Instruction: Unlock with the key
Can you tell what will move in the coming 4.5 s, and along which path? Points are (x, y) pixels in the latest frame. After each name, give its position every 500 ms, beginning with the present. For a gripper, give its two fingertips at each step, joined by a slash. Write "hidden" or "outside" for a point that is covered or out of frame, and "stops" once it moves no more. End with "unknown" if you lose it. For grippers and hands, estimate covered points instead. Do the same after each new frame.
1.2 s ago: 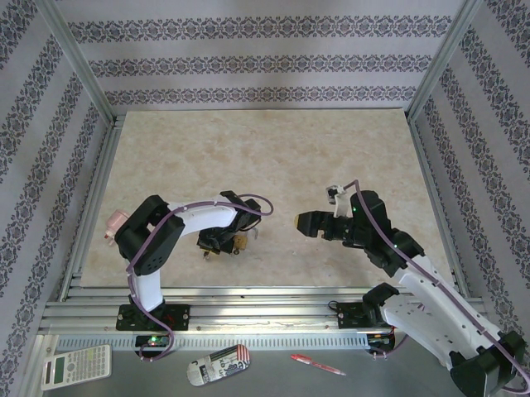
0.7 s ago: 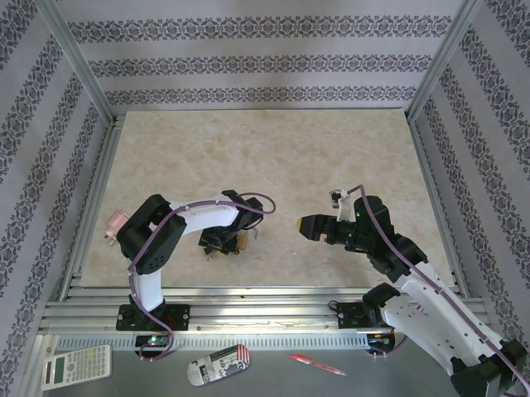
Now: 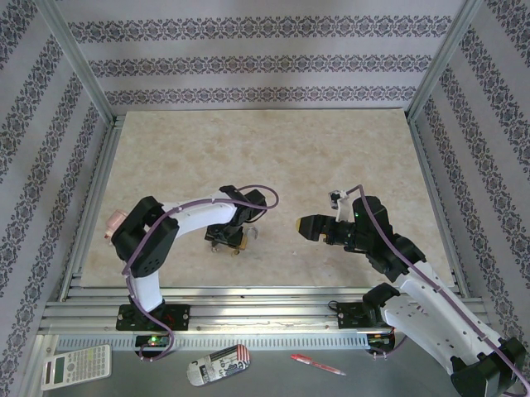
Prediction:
robot's left gripper: (213, 239)/(226, 244) (216, 237)/(229, 243) (221, 237)/(232, 241) (200, 217)/(219, 218) (203, 226)/(207, 226) (214, 225)/(216, 225) (221, 227)/(222, 227) (192, 201)/(218, 199) (144, 199)/(173, 194) (155, 182)/(183, 181)
robot's right gripper: (297, 223)/(312, 225) (298, 226)/(313, 227) (300, 225)/(315, 227) (293, 231)/(311, 235) (267, 238)/(282, 240) (276, 230)/(292, 233) (284, 231)/(300, 235) (297, 217)/(324, 220) (332, 180)/(361, 179) (352, 177)/(381, 180)

